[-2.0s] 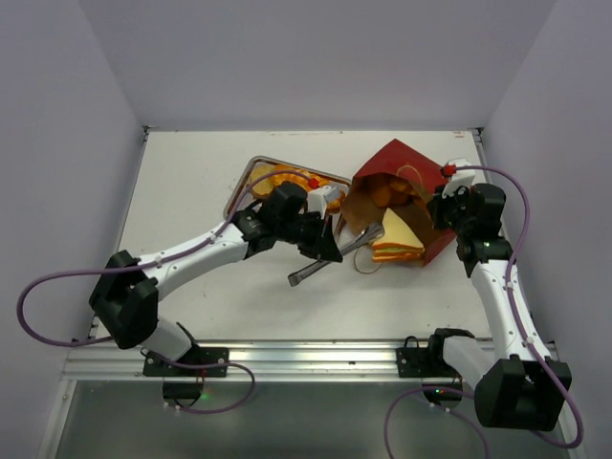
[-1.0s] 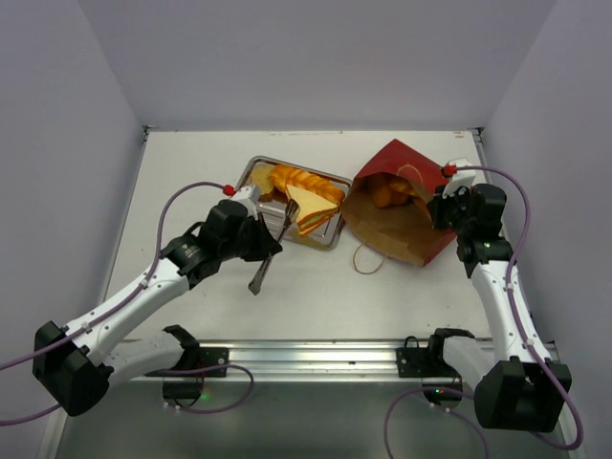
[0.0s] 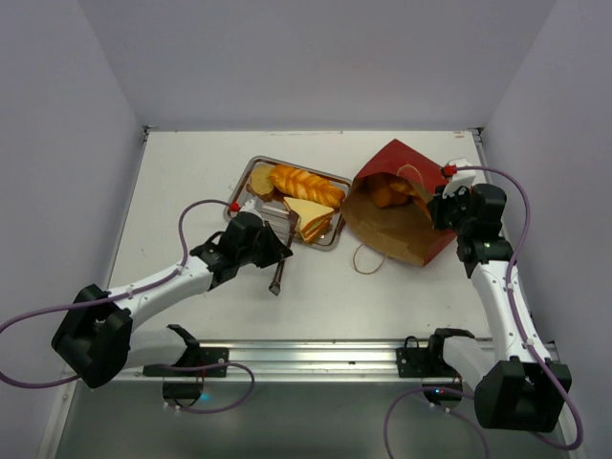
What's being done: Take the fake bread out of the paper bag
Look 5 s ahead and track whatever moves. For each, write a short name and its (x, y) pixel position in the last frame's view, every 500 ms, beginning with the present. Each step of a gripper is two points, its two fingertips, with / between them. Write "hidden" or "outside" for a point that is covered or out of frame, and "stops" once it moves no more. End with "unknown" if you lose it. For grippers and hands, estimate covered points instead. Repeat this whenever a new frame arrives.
metal tongs: (285, 252) (288, 253) (285, 252) (296, 252) (337, 259) (346, 244) (356, 229) (362, 222) (369, 219) (370, 221) (361, 233)
robot's left gripper: (289, 253)/(290, 253) (287, 257)/(296, 253) (282, 254)/(293, 251) (287, 255)/(295, 254) (337, 262)/(345, 264) (364, 225)/(374, 228) (357, 227)/(368, 230) (360, 227)/(372, 231) (364, 223)/(376, 227) (367, 224)/(370, 225) (359, 235)/(363, 236)

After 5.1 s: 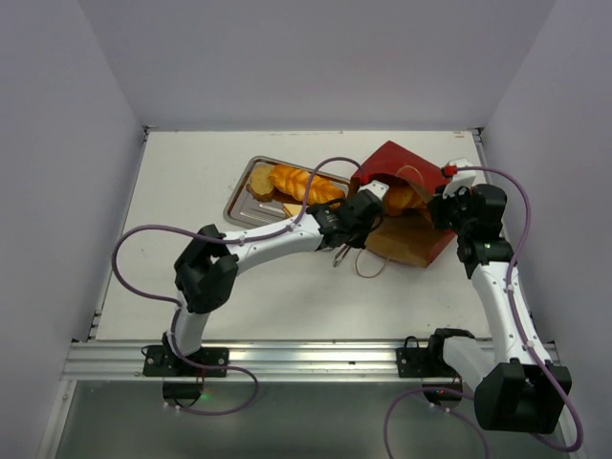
orange bread chunk: (397, 196) (390, 202) (388, 206) (370, 203) (295, 184) (247, 184) (246, 192) (249, 196) stops
slim baguette: (420, 200) (414, 215) stops
metal tongs: (361, 234) (353, 240) (343, 248) (320, 253) (270, 241) (243, 237) (246, 238) (248, 239) (248, 240) (247, 236) (244, 233)
robot's left gripper: (359, 236)/(362, 237) (355, 241)/(358, 243) (352, 242)/(356, 243) (327, 262)/(331, 264) (273, 242)/(277, 243) (238, 244)/(242, 243) (248, 243)/(252, 243) (247, 247)/(251, 247) (244, 248)/(254, 246) stops

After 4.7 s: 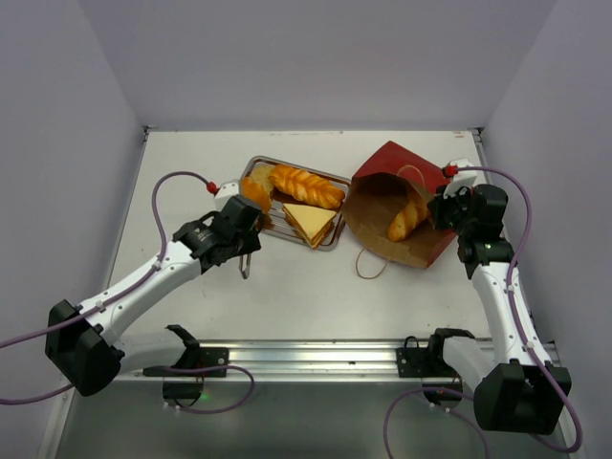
metal tongs: (247, 234) (243, 232) (286, 246) (330, 258) (350, 237) (361, 228) (362, 228) (364, 228) (366, 229) (364, 231) (357, 232)
robot's left gripper: (243, 243)/(255, 240) (240, 243)/(253, 240) (258, 239)/(263, 239) (337, 263)/(341, 265) (361, 239)/(371, 243) (359, 227)/(369, 230) (357, 225)/(368, 229) (358, 229)/(369, 233) (361, 231)/(372, 235) (366, 234)/(369, 235) (360, 236)/(362, 236)

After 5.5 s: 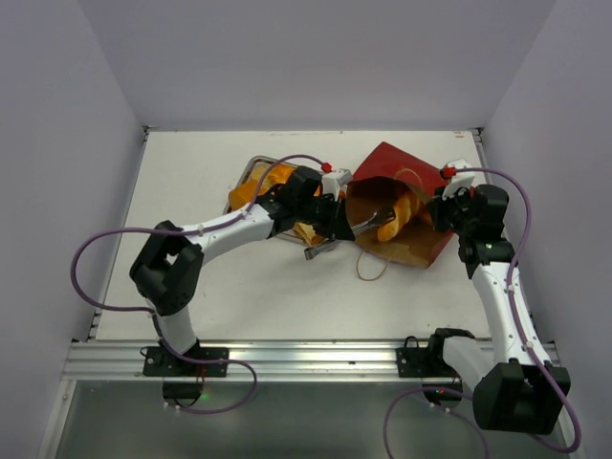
slim baguette: (401, 213) (392, 223) (376, 237) (353, 234) (331, 220) (315, 203) (309, 193) (311, 201) (310, 204) (307, 204) (305, 204)
metal tongs: (350, 233) (336, 245) (311, 265) (287, 275) (273, 269) (269, 255) (275, 238) (273, 240) (271, 238) (267, 235) (267, 229)
robot's left gripper: (353, 237)/(354, 238) (339, 250)/(340, 250) (315, 268)/(317, 269) (288, 283)/(290, 284) (275, 266)/(277, 267) (273, 256)/(275, 257) (277, 236)/(279, 236) (278, 242)/(279, 242) (272, 241)/(279, 240) (267, 236)/(276, 235) (263, 225)/(272, 225)

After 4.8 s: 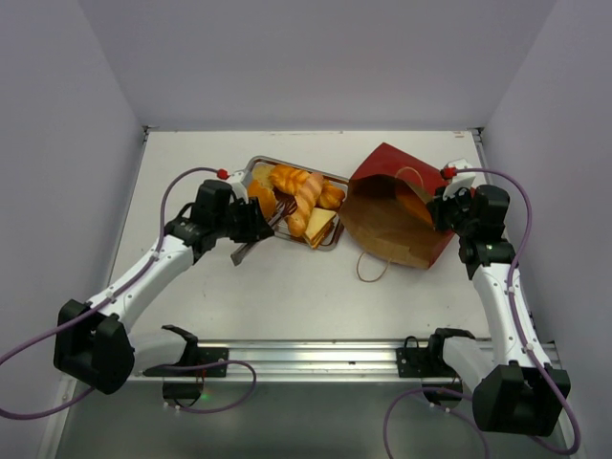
metal tongs: (265, 231) (270, 226) (309, 230) (349, 234) (384, 236) (391, 233) (395, 233) (400, 228) (401, 227) (395, 232) (398, 228)
robot's left gripper: (264, 233)/(273, 232) (271, 228)/(280, 228) (334, 263)/(340, 263) (376, 251)/(382, 248) (388, 243)/(395, 237) (394, 236)/(401, 228) (397, 239)/(405, 231) (402, 235)/(409, 229) (405, 232)/(406, 230) (396, 239)/(403, 233) (401, 233)/(409, 225)

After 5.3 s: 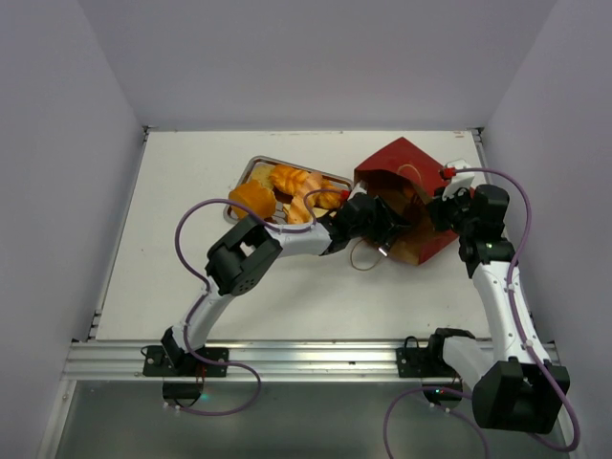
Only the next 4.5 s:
metal tongs: (401, 225) (403, 224) (405, 221) (404, 223) (395, 228) (383, 230) (388, 229) (396, 226) (401, 226) (404, 227)
robot's left gripper: (402, 232)/(411, 224) (403, 233)/(413, 224) (408, 229)/(417, 221) (411, 227)/(417, 222) (395, 232)/(400, 229) (383, 232)/(387, 230) (389, 232)/(397, 227) (397, 232)/(407, 225) (403, 231)/(413, 223) (409, 233)/(418, 224)

